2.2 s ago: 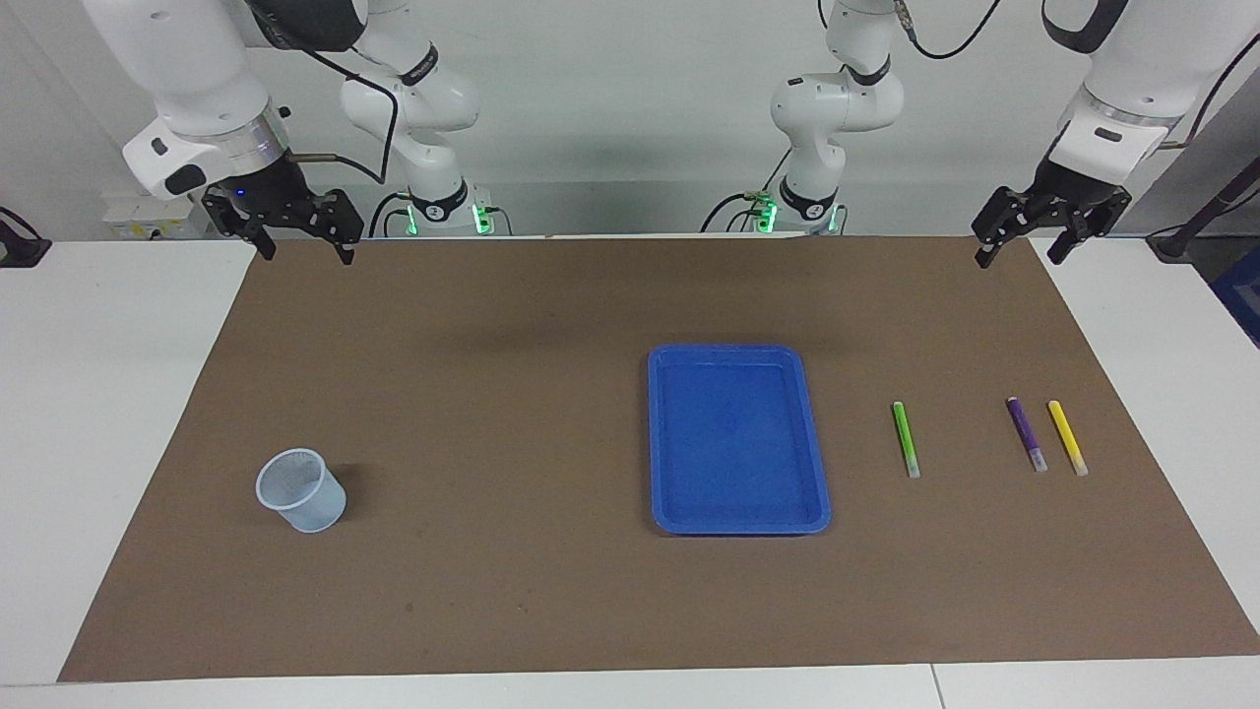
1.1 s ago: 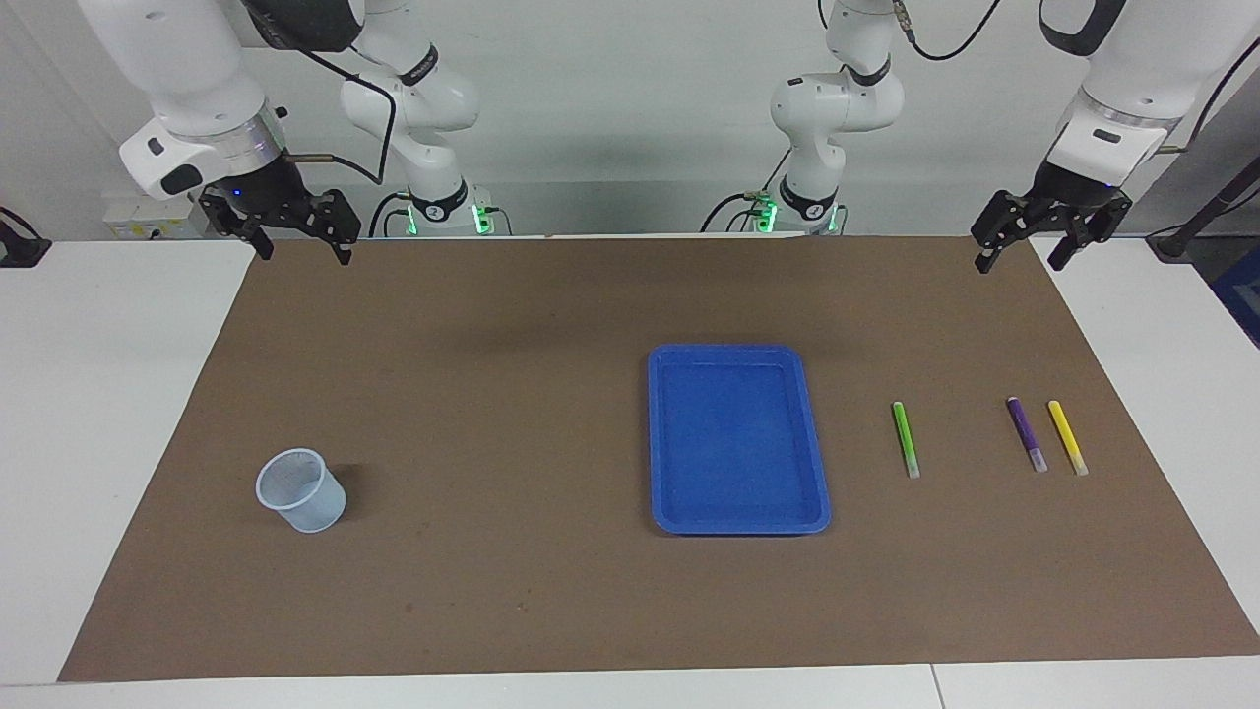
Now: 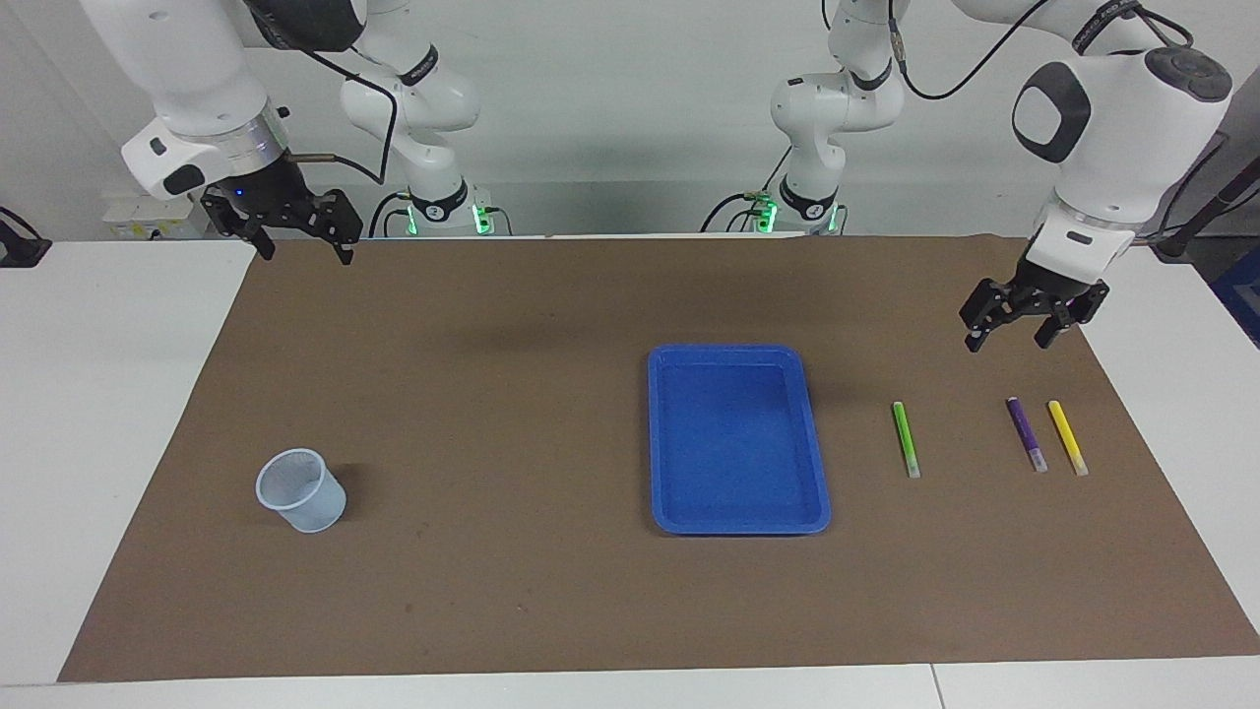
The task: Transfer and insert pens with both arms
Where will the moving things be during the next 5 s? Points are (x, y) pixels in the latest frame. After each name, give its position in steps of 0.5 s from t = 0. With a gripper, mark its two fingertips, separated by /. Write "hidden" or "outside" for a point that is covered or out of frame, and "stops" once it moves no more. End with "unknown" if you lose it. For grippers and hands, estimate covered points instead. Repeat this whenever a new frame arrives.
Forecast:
green pen: (906, 439) (906, 439) (906, 439) (906, 439) (906, 439) (906, 439) (906, 439) (901, 438) (896, 437) (905, 429) (918, 410)
robot's left gripper: (971, 364)/(1034, 359) (955, 405)/(1014, 400) (937, 455)/(991, 446) (914, 472)/(966, 464) (891, 473)/(943, 467) (887, 469)/(938, 464) (889, 470)/(935, 466) (894, 472)/(925, 469) (903, 472)/(912, 471) (909, 463)/(918, 462) (929, 442)/(939, 441)

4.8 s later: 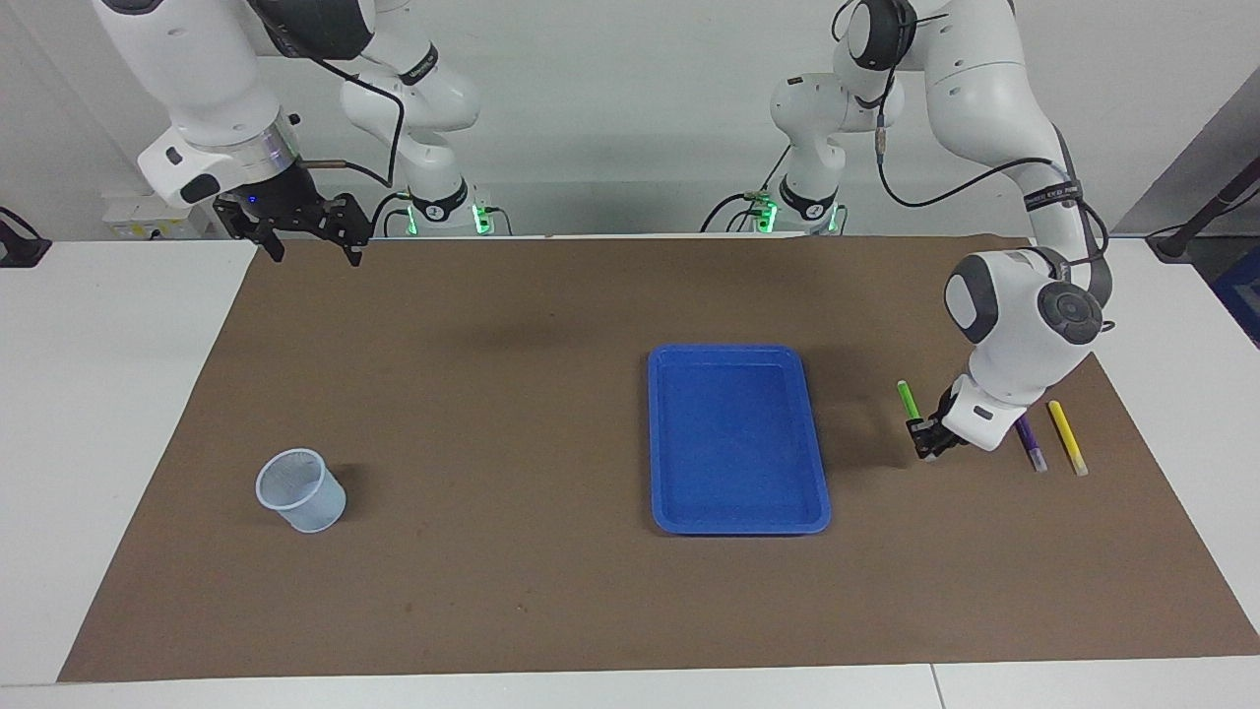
green pen: (916, 420) (923, 396) (920, 361) (916, 338) (912, 315) (870, 304) (784, 293) (721, 279) (684, 267) (674, 262) (672, 260)
robot's left gripper: (921, 456)/(930, 455) (937, 419)/(946, 416) (941, 392)/(948, 388) (948, 366)/(952, 359) (954, 336)/(954, 327) (895, 316)/(892, 307) (824, 305)/(821, 295) (758, 284)/(754, 276) (727, 272)/(723, 264) (716, 268)/(713, 260) (710, 266)/(706, 258)
robot's right gripper: (283, 258)/(355, 262) (285, 258)/(354, 268) (335, 253)/(396, 274) (390, 244)/(440, 274) (439, 237)/(474, 276) (467, 230)/(482, 277) (522, 229)/(524, 279) (581, 225)/(582, 275) (599, 228)/(604, 277) (616, 237)/(624, 284) (628, 231)/(639, 276)

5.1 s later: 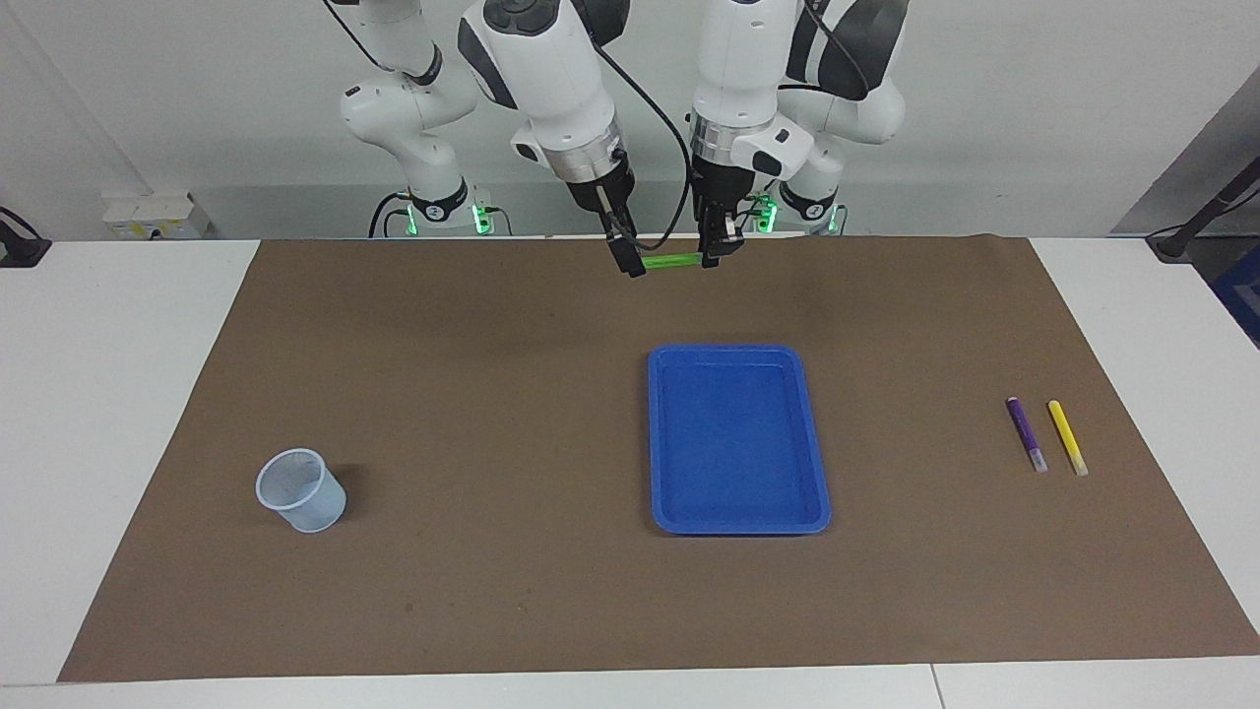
green pen: (671, 260) (673, 260) (672, 258) (671, 255) (671, 254) (671, 254) (666, 261) (603, 307) (481, 358) (393, 389) (250, 439)
robot's left gripper: (710, 266)/(706, 258) (710, 266)/(707, 258) (710, 263)/(707, 255) (709, 260)/(706, 252) (709, 260)/(706, 252) (714, 268)/(702, 237) (723, 267)/(708, 224) (795, 286)/(792, 240) (897, 305)/(908, 259) (956, 299)/(997, 270) (975, 295)/(1032, 281)
robot's right gripper: (628, 231)/(639, 276) (633, 239)/(642, 278) (634, 243)/(642, 279) (639, 261)/(641, 270) (639, 261)/(642, 270) (640, 260)/(642, 269) (634, 267)/(636, 276) (564, 320)/(567, 329) (444, 370)/(448, 378) (329, 412)/(337, 418) (222, 451)/(234, 454)

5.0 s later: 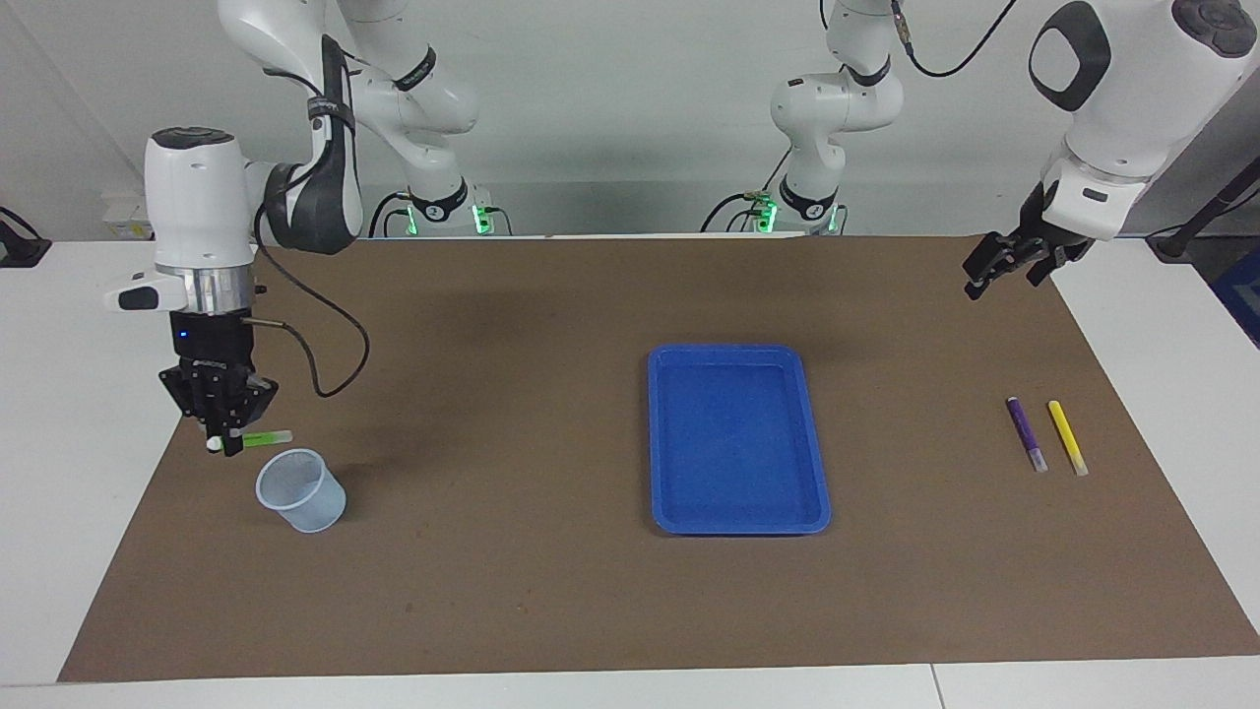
green pen: (250, 439) (242, 458) (255, 469) (273, 478) (291, 486) stops
robot's left gripper: (975, 295)/(1032, 281) (974, 314)/(1031, 303) (982, 323)/(1039, 315) (997, 360)/(1056, 358) (1025, 392)/(1082, 392) (1035, 436)/(1092, 437) (1019, 458)/(1074, 460) (1002, 466)/(1051, 466) (1004, 463)/(1055, 463) (1011, 460)/(1064, 461) (1013, 461)/(1053, 462)
robot's right gripper: (222, 451)/(234, 453) (215, 483)/(229, 485) (242, 490)/(255, 491) (262, 486)/(274, 487) (243, 479)/(296, 483) (257, 466)/(321, 473) (277, 396)/(344, 405) (276, 321)/(349, 332) (279, 272)/(353, 282) (285, 257)/(357, 267) (292, 259)/(363, 268)

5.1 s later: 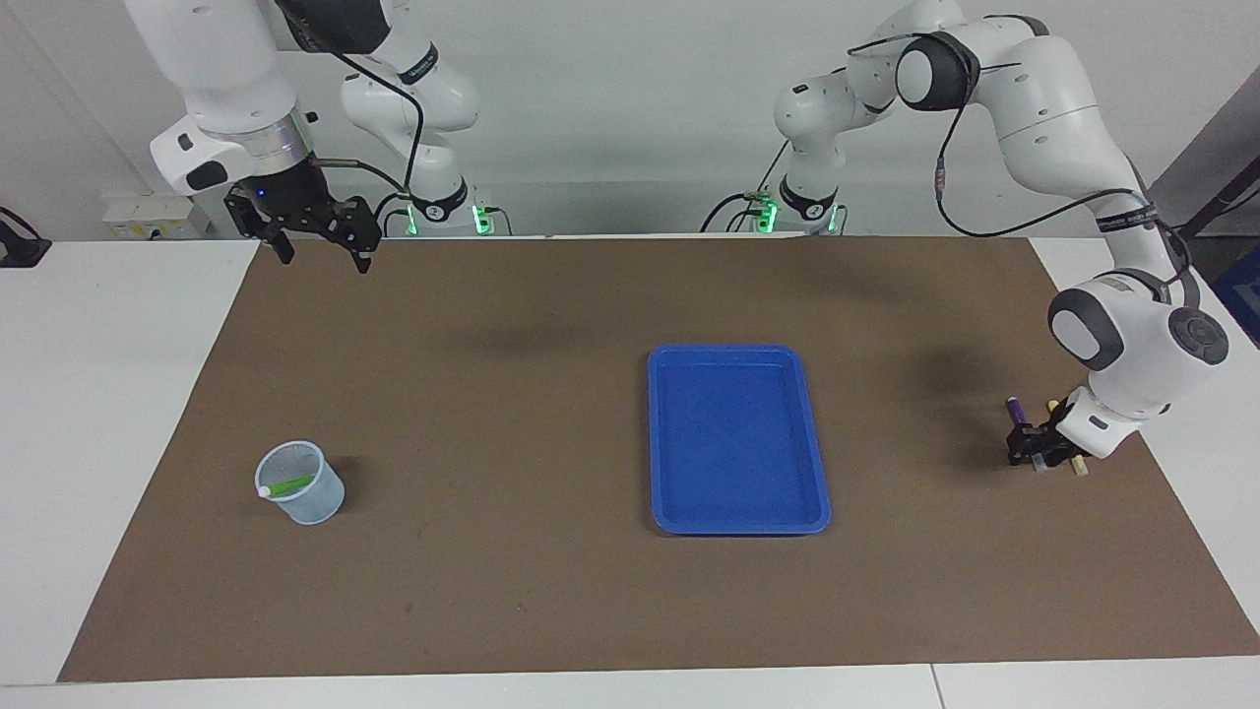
purple pen: (1026, 433) (1023, 433) (1024, 427) (1031, 416) (1042, 389) (1051, 345) (1034, 327) (1012, 315) (989, 304) (972, 299) (946, 296)
robot's left gripper: (1015, 462)/(1051, 462) (1024, 463)/(1039, 464) (1027, 460)/(1037, 460) (1038, 446)/(1047, 446) (1051, 421)/(1060, 420) (1065, 380)/(1074, 378) (1055, 359)/(1064, 355) (1040, 345)/(1047, 340) (1020, 331)/(1024, 324) (1011, 323)/(1011, 315) (991, 316)/(989, 307)
robot's right gripper: (292, 260)/(363, 269) (293, 264)/(364, 272) (294, 263)/(365, 272) (294, 261)/(365, 270) (292, 256)/(364, 264) (292, 256)/(363, 264) (292, 255)/(363, 264) (299, 253)/(369, 261) (300, 253)/(370, 261) (312, 249)/(377, 264) (394, 234)/(441, 266)

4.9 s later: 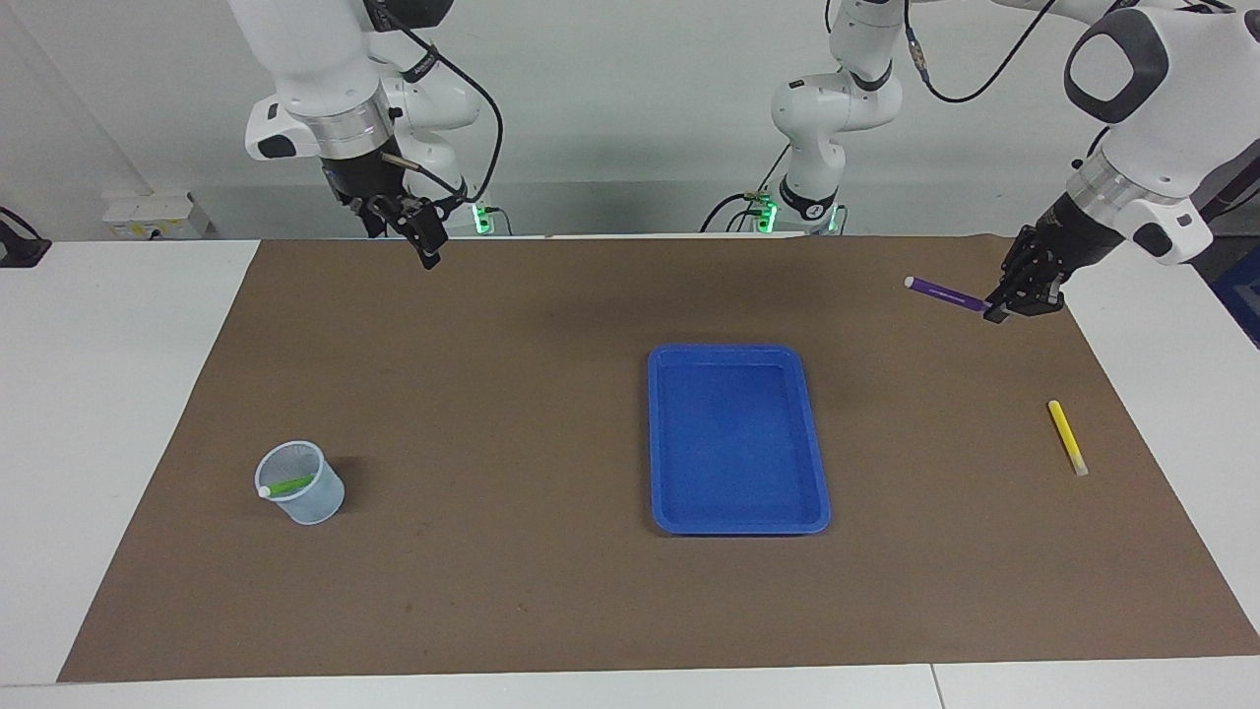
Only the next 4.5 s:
purple pen: (953, 297) (908, 286) (858, 280) (808, 278) (774, 279) (732, 268) (720, 263) stops
robot's left gripper: (994, 318)/(992, 310) (950, 301)/(946, 291) (889, 288)/(884, 279) (842, 282)/(836, 272) (798, 279)/(792, 271) (773, 270)/(768, 261) (758, 265)/(753, 257) stops
robot's right gripper: (381, 236)/(432, 265) (456, 228)/(477, 273) (524, 230)/(528, 280) (581, 233)/(580, 283) (617, 234)/(618, 283) (652, 251)/(658, 301) (668, 250)/(678, 298) (675, 247)/(689, 293) (677, 255)/(688, 291) (676, 258)/(686, 291)

